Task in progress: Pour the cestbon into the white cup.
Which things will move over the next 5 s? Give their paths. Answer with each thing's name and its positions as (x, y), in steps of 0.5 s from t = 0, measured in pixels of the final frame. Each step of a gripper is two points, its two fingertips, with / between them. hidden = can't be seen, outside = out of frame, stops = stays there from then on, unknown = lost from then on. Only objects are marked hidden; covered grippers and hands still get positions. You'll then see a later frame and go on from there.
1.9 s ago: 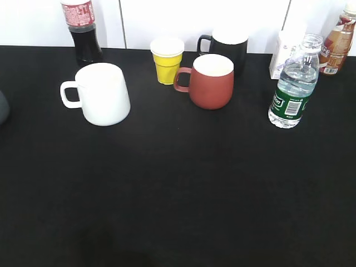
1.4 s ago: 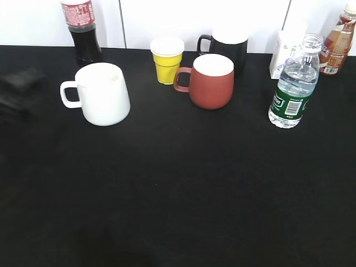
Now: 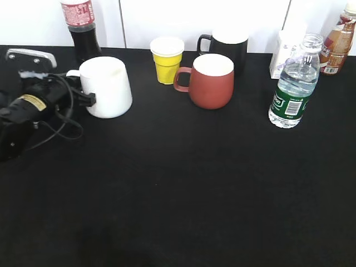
white mug: (103, 87) (137, 90) (151, 92) (151, 94) (151, 96) (151, 97) (181, 104) (236, 92) (261, 80) (261, 84) (261, 86)
clear water bottle with green label: (294, 84) (294, 84) (294, 84) (294, 84) (296, 82) (298, 80) (308, 47) (325, 10) (331, 4) stops
robot's left gripper: (80, 75)/(83, 76) (142, 59)/(145, 61) (141, 63)/(143, 65) (141, 64)/(143, 66) (140, 66)/(143, 67) (140, 67)/(143, 69) (149, 73)/(152, 75) (230, 42)/(235, 45) (241, 39)/(245, 41) (238, 47)/(242, 49) (238, 48)/(242, 50)
robot's right gripper: outside outside outside (299, 119)/(331, 117) (273, 102)/(298, 97) (269, 89)/(291, 84) (267, 85)/(286, 75) (300, 6)/outside (302, 9)/outside (304, 9)/outside outside

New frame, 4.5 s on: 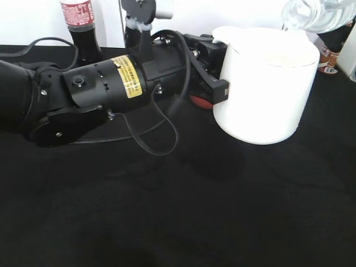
white mug: (261, 84) (261, 86) (261, 87) (263, 86) (209, 79) (142, 70) (116, 72) (121, 83) stops
clear water bottle with green label: (328, 8) (330, 7) (330, 4) (342, 1) (340, 1) (336, 2) (333, 4) (331, 6) (307, 54) (292, 79) (292, 83)
robot's left gripper: (238, 47)/(242, 49) (238, 48)/(242, 50) (238, 49)/(242, 50) (238, 51)/(242, 53) outside (92, 15)/(96, 16) (101, 64)/(104, 65) (91, 84)/(100, 86) (57, 60)/(69, 64) (57, 57)/(69, 61) (62, 85)/(74, 89)
robot's right gripper: (304, 9)/outside outside outside outside outside outside outside outside (279, 70)/(299, 65) (257, 99)/(279, 91) (276, 113)/(301, 104)

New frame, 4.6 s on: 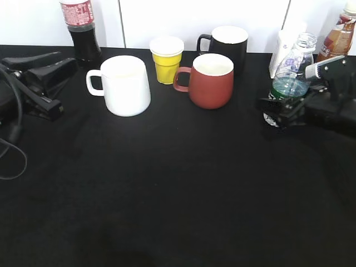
robot's left gripper: (59, 58)/(71, 63) (62, 92)/(73, 96) (24, 118)/(38, 122) outside stops
robot's right gripper: (261, 103)/(284, 95) (283, 111)/(309, 101) (316, 88)/(346, 81) (318, 53)/(347, 46) (315, 54)/(344, 48) (347, 61)/outside outside outside outside stops

